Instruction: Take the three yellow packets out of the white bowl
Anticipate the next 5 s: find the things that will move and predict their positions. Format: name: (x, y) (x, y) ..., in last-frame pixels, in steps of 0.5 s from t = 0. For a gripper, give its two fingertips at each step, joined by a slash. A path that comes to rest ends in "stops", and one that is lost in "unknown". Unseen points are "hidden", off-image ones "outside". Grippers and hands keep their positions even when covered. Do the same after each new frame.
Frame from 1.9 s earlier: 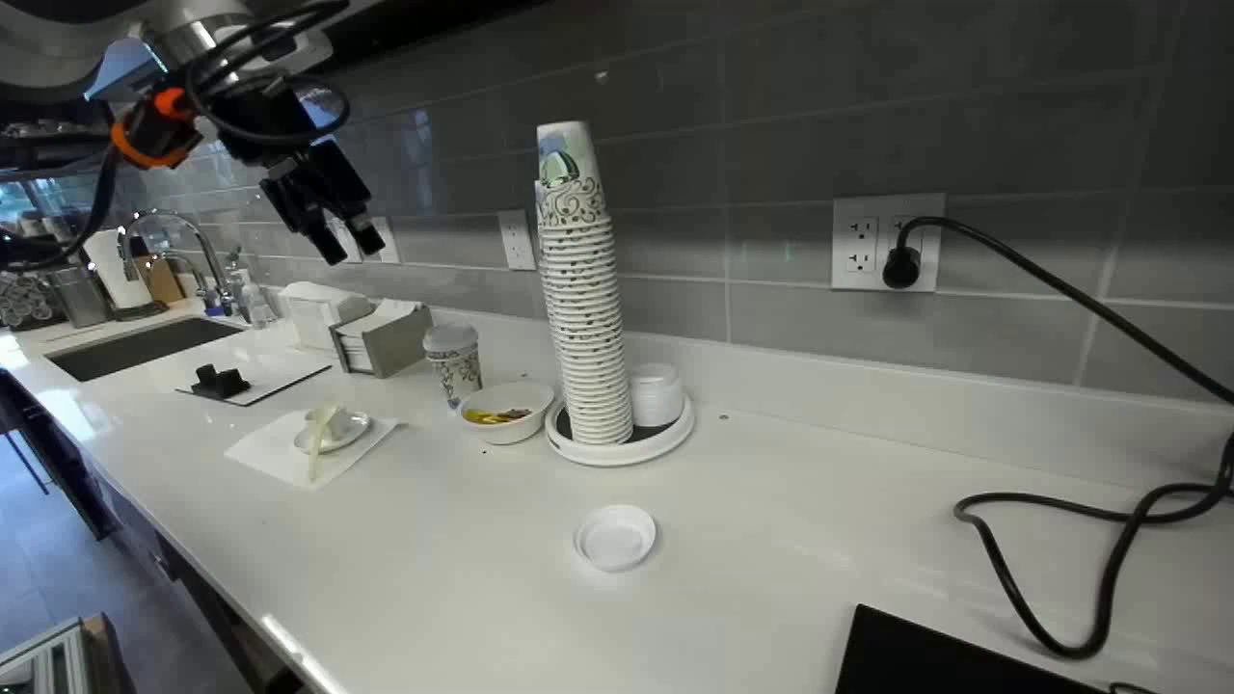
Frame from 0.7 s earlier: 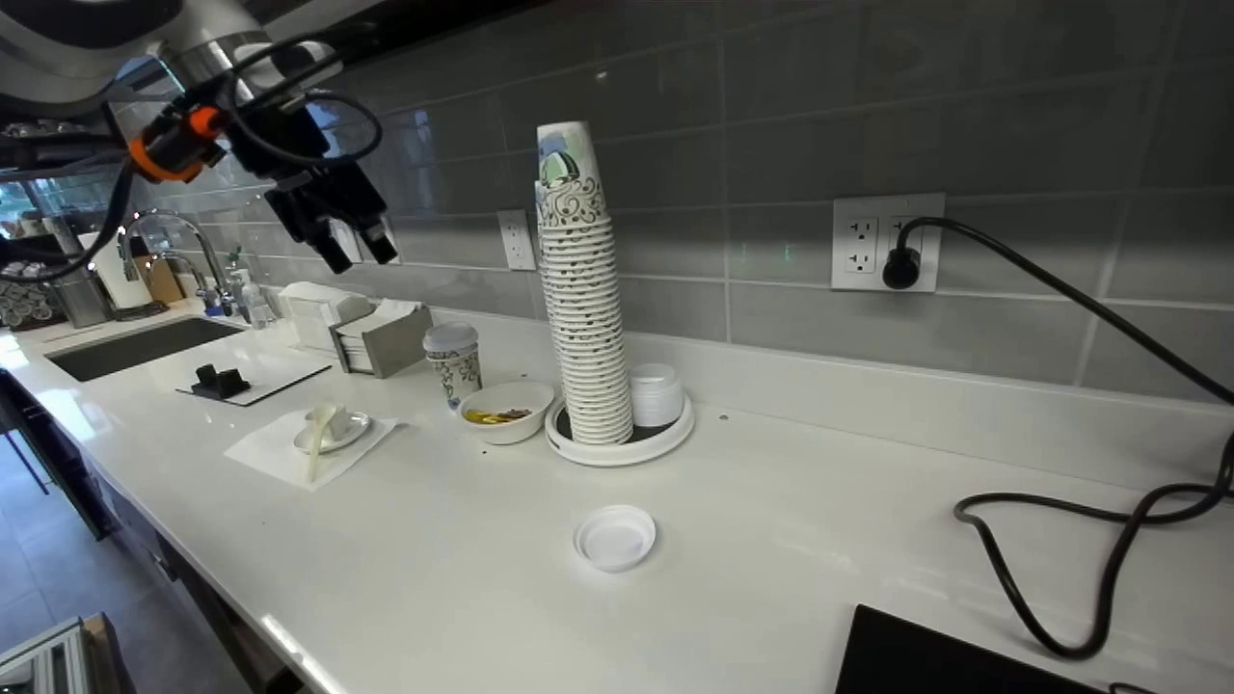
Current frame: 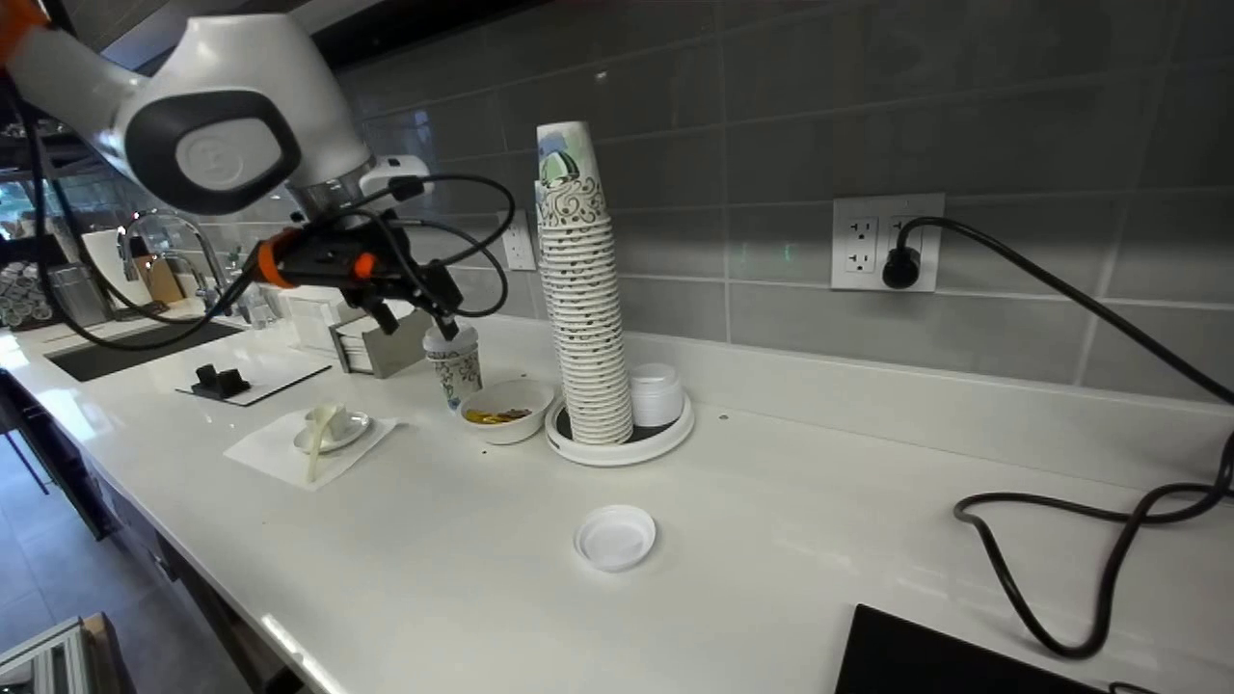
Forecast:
small yellow packet: (499, 416) (499, 416) (499, 416) (499, 416) (499, 416) (499, 416) (499, 419) (499, 420) hidden hidden (482, 393)
tan packet: (509, 414) (509, 414) (509, 414) hidden hidden hidden hidden hidden hidden hidden (497, 384)
gripper: (451, 336)/(396, 331) (467, 376)/(413, 368) (501, 400)/(453, 387) (507, 414)/(464, 399) (507, 413)/(464, 398) (516, 405)/(474, 393) (527, 423)/(486, 409) (528, 432)/(495, 419) (515, 430)/(502, 425) (508, 424)/(499, 420) (497, 405)/(497, 405)

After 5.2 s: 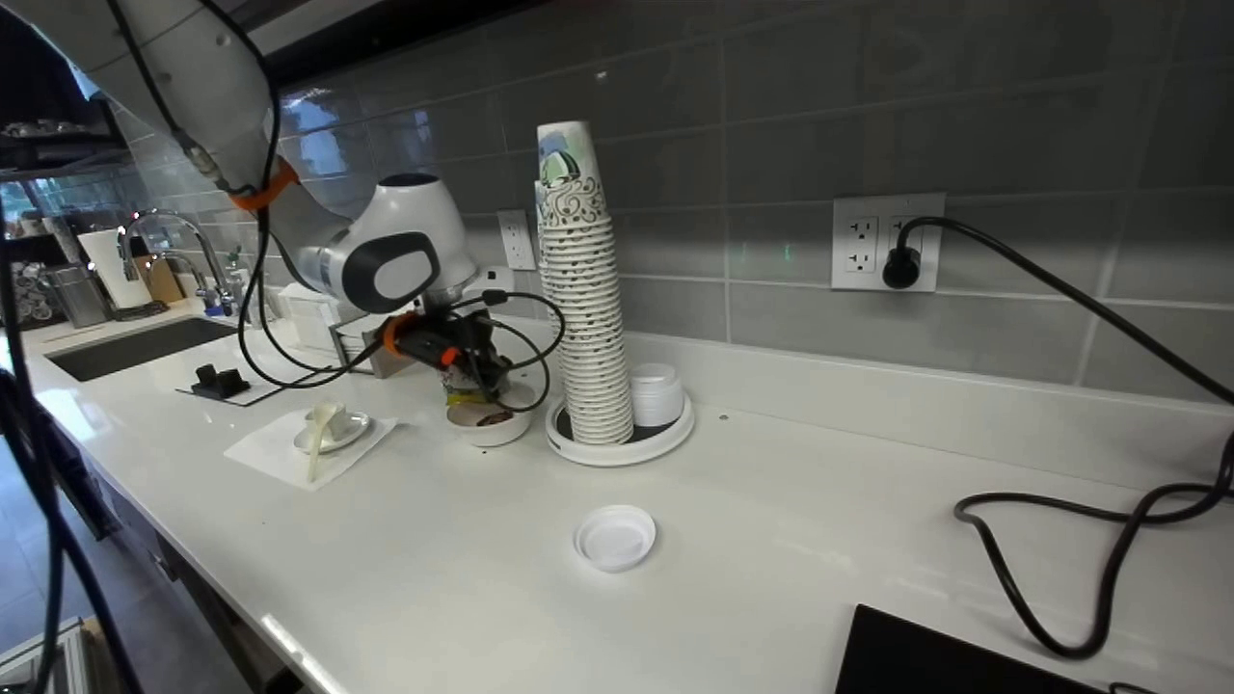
long yellow packet: (470, 397) (440, 394) (436, 388) (442, 443) (449, 508) (451, 555) stops
small yellow packet: (482, 393) (459, 391) (467, 388) (493, 432) (521, 484) (540, 519) stops
tan packet: (497, 384) (474, 376) (479, 364) (494, 417) (510, 480) (521, 522) stops
gripper: (493, 399)/(492, 399) (465, 398)/(464, 398) (468, 395)/(468, 394) (443, 427)/(443, 427) (463, 478)/(463, 477) (489, 486)/(488, 473) (505, 435)/(489, 409) (496, 421)/(466, 401) (513, 402)/(475, 395) (512, 403)/(465, 404) (505, 412)/(475, 413)

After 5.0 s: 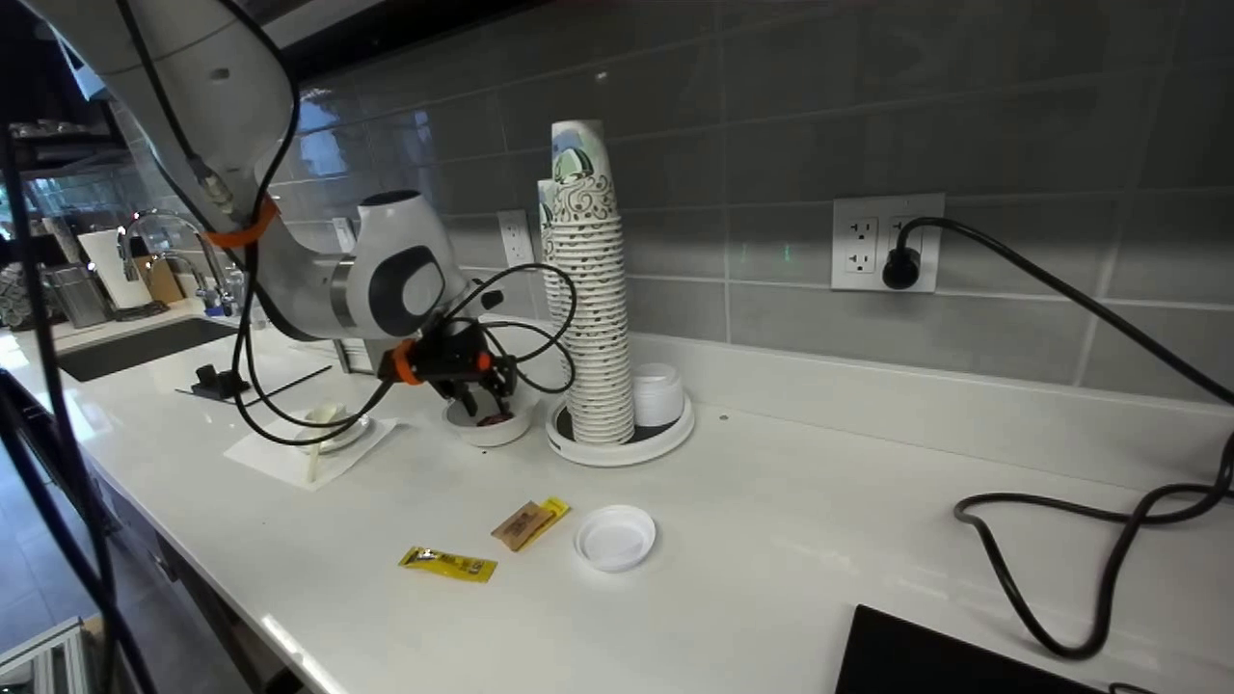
gripper: (505, 412)/(475, 413) (502, 421)/(483, 422) (504, 420)/(492, 420) (507, 420)/(497, 420) (507, 417)/(493, 416) (505, 414)/(487, 413) (504, 409)/(486, 408) (501, 405)/(485, 403) (502, 408)/(495, 407) (500, 407)/(500, 407) (500, 397)/(499, 397)

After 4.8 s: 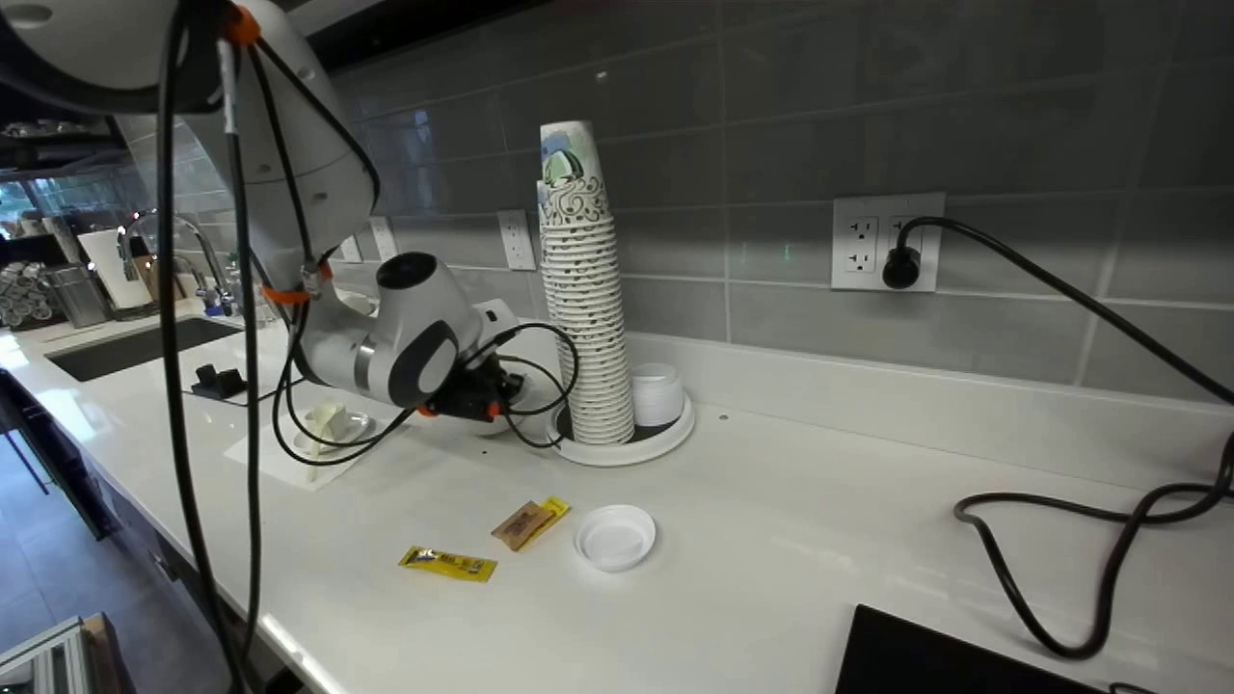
red packet: hidden (480, 403) (503, 403) (495, 407) (480, 406) (472, 404) (467, 395) (463, 385) (458, 376) (450, 376) (446, 374)
white bowl: (484, 409) (486, 405) (486, 405) (471, 403) (456, 403) (446, 403) stops
gripper: (501, 404)/(500, 404) (495, 388)/(494, 388) (524, 383)/(523, 383) (514, 400)/(514, 400) (480, 394)/(480, 394) (487, 390)/(487, 390) (499, 393)/(499, 393) (481, 379)/(481, 379) (472, 364)/(472, 364) (462, 364)/(461, 364) (456, 361)/(455, 361)

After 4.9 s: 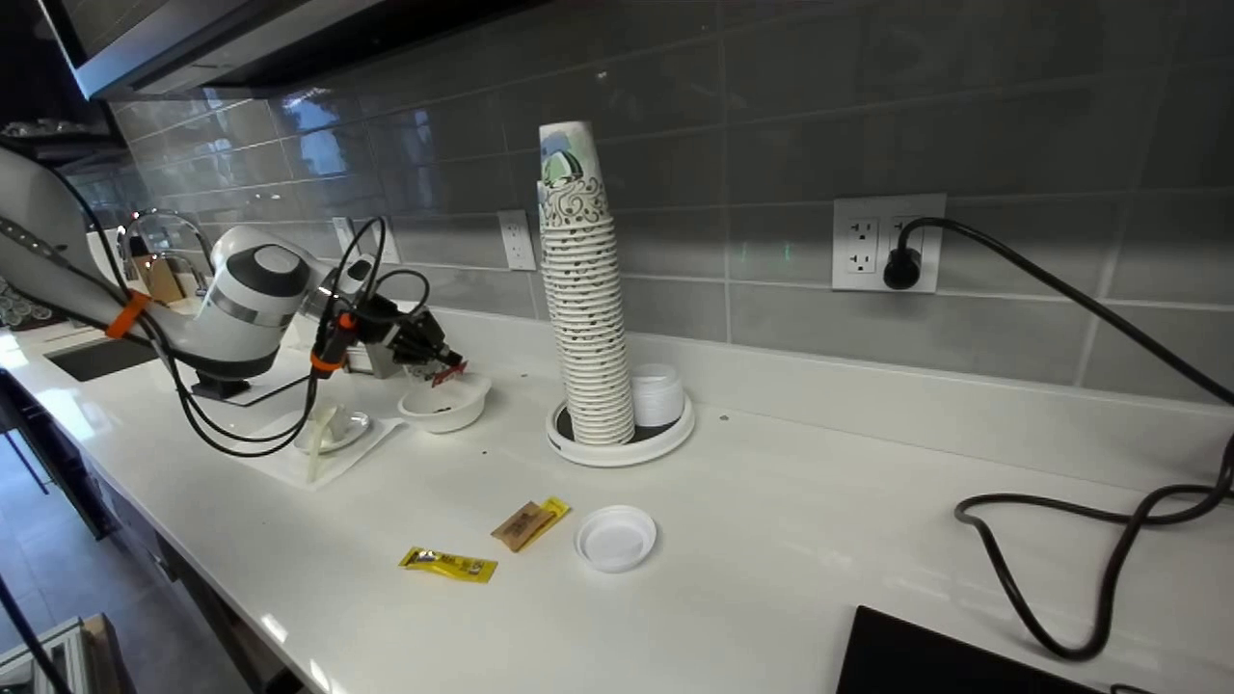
red packet: (447, 374) (444, 374) (446, 366) (440, 357) (420, 353) (404, 355) (410, 357) (424, 367) (450, 395) (470, 450) (492, 508)
gripper: (457, 361)/(457, 361) (453, 362)/(453, 362) (459, 358)/(459, 358) (451, 344)/(450, 345) (434, 339)/(433, 339) (418, 342)/(417, 342) (417, 336)/(417, 336) (442, 355)/(442, 354) (471, 386)/(471, 386) (492, 445)/(492, 445) (516, 503)/(516, 503)

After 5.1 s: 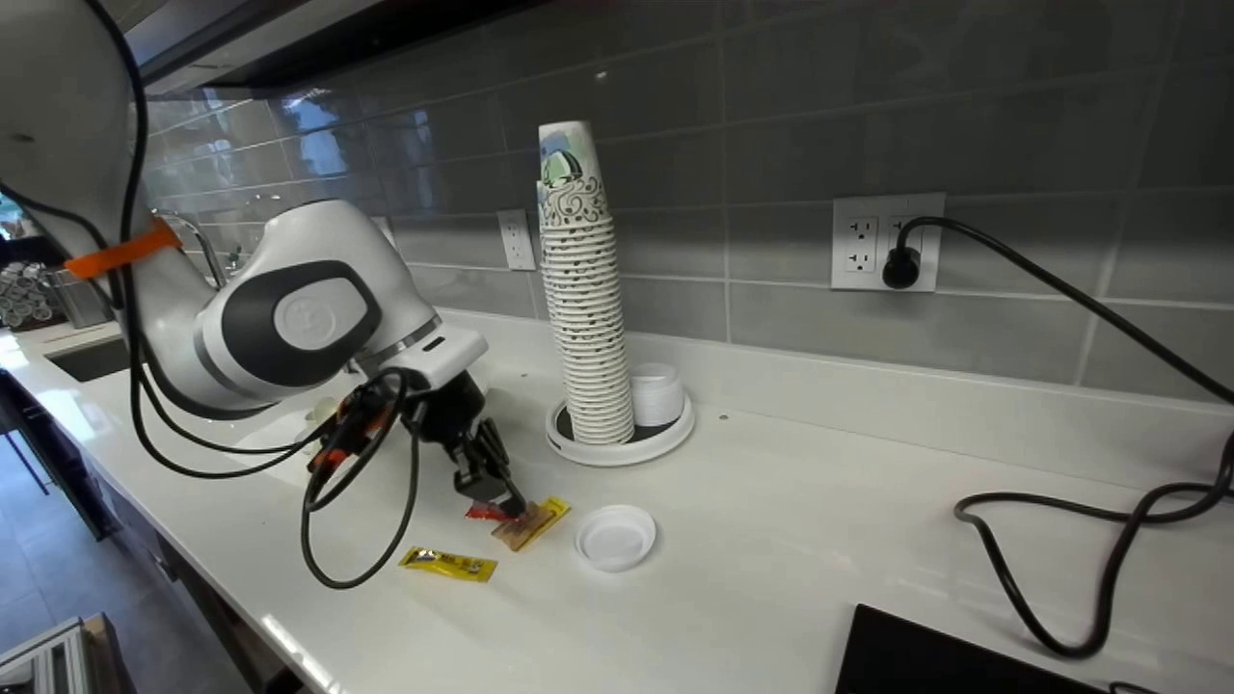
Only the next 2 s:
red packet: (494, 513) (523, 554) stops
gripper: (517, 508)/(517, 508) (523, 532)/(524, 521) (520, 514)/(522, 479) (472, 487)/(473, 446) (460, 486)/(461, 444)

